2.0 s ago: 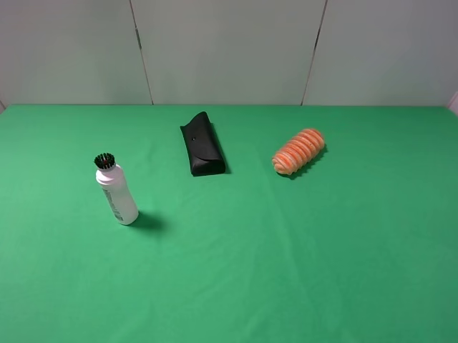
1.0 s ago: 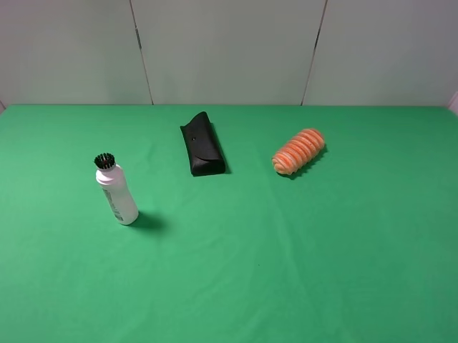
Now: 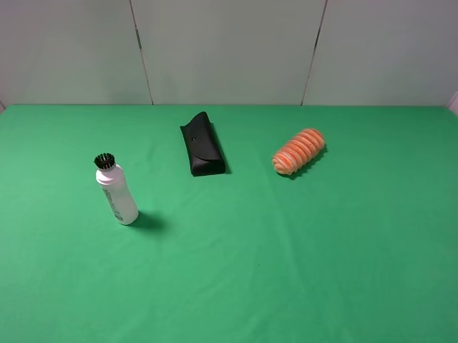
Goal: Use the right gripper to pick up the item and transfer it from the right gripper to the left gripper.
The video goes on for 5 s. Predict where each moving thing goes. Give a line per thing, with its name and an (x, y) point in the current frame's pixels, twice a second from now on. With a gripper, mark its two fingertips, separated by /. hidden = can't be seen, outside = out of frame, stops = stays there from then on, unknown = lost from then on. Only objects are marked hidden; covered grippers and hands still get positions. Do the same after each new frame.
right gripper: outside outside outside (367, 173)/(431, 182) (310, 147)/(363, 163) (278, 138)/(327, 156) (271, 141)/(318, 156) (267, 150)/(312, 165) (271, 155)/(308, 169) (278, 158)/(300, 166) (282, 156)/(297, 161)

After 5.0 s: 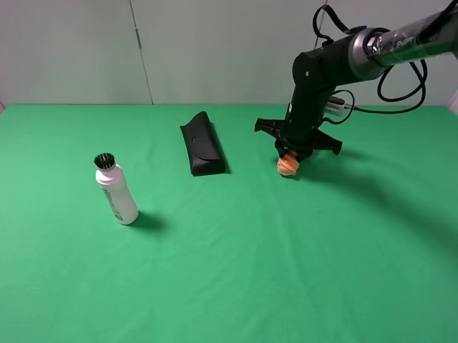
orange ridged bread roll: (296, 152) (293, 123) (328, 139) (302, 151) (279, 159) (279, 159) (277, 155) (272, 141) (273, 136) (273, 140) (270, 143)
left gripper: outside outside outside outside outside outside outside outside (60, 81)/(75, 167) (129, 78)/(129, 160) (177, 79)/(167, 160)
right gripper: (282, 158)/(297, 164) (287, 137)/(298, 131) (331, 160)/(340, 147) (313, 174)/(322, 155) (295, 185)/(303, 161) (295, 185)/(303, 161) (293, 182)/(302, 159) (288, 168)/(296, 144) (288, 163)/(297, 138) (289, 167)/(297, 140) (287, 171)/(295, 142)

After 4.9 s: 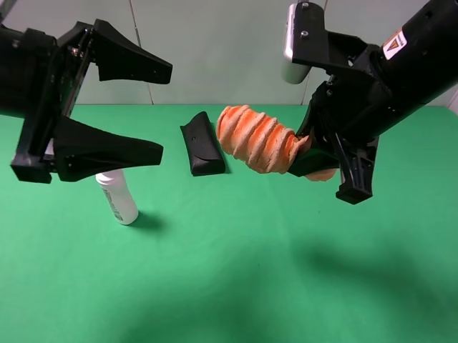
orange ridged bread roll: (270, 143) (266, 144) (262, 144) stops
left gripper: (171, 74)/(162, 155) (195, 88)/(184, 171) (215, 93)/(206, 171) (236, 97)/(228, 172) (245, 100)/(241, 173) (250, 103)/(249, 174) (254, 106)/(257, 176) (250, 116)/(259, 167) (245, 121)/(258, 160) (243, 120)/(256, 158) (243, 120)/(255, 157)
right gripper: (288, 171)/(296, 141) (285, 172)/(292, 142) (281, 173)/(288, 142) (277, 174)/(284, 142) (276, 174)/(282, 141) (276, 174)/(282, 141) (276, 174)/(282, 141) (274, 172)/(282, 139) (275, 182)/(280, 134) (280, 198)/(285, 129) (295, 185)/(317, 128)

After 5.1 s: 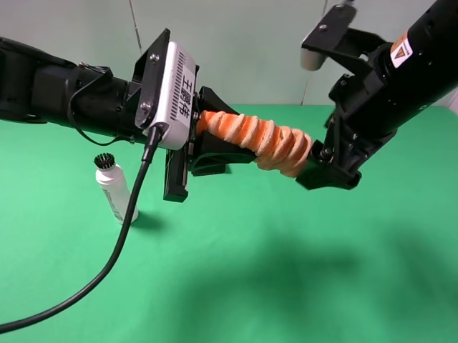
orange ridged bread roll: (258, 141) (262, 140) (266, 131) (268, 131) (265, 131) (264, 130) (262, 129) (260, 128) (240, 128) (175, 77) (114, 95)
left gripper: (243, 120)/(255, 156) (243, 114)/(256, 149) (246, 104)/(260, 139) (246, 104)/(262, 139) (245, 104)/(260, 138) (243, 104)/(259, 137) (240, 104)/(257, 136) (238, 105)/(254, 135) (219, 106)/(233, 135) (164, 68)/(174, 83) (112, 93)/(121, 100)
right gripper: (297, 180)/(324, 126) (370, 143)/(393, 141) (452, 104)/(457, 106) outside outside outside outside outside outside outside outside

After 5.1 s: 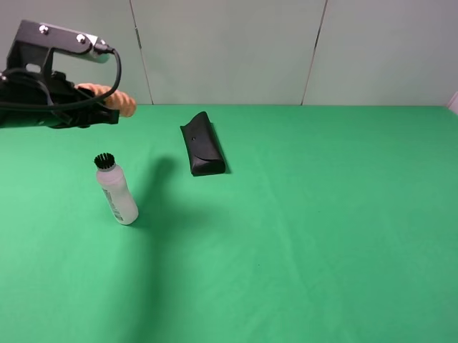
orange ridged bread roll: (104, 99) (72, 119) (48, 114) (64, 138) (73, 158) (75, 171) stops
left gripper: (104, 98)/(113, 104) (73, 118)/(82, 123) (50, 114)/(59, 118) (63, 137)/(75, 141) (61, 145)/(91, 151) (50, 130)/(94, 137) (46, 99)/(85, 104) (37, 80)/(77, 85) outside outside outside

